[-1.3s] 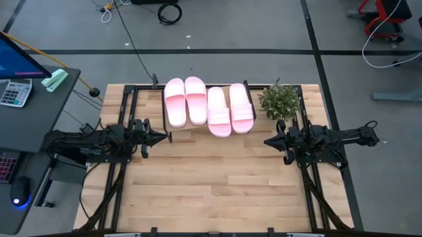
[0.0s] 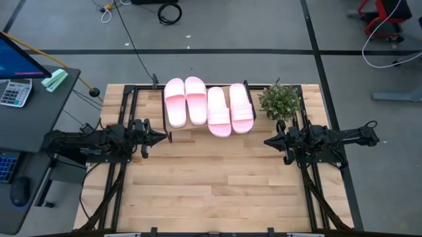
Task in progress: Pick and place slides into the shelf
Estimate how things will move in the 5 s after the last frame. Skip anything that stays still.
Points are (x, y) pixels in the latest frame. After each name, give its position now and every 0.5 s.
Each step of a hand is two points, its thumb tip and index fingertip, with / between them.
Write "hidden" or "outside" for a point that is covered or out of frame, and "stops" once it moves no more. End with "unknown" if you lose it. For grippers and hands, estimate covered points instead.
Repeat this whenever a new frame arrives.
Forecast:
human hand: outside (14, 131)/(24, 124) (13, 130)/(25, 123) (12, 130)/(25, 122) (11, 133)/(24, 126) (9, 136)/(23, 130) (8, 140)/(21, 134) (1, 204)/(15, 188) (1, 196)/(13, 186) stops

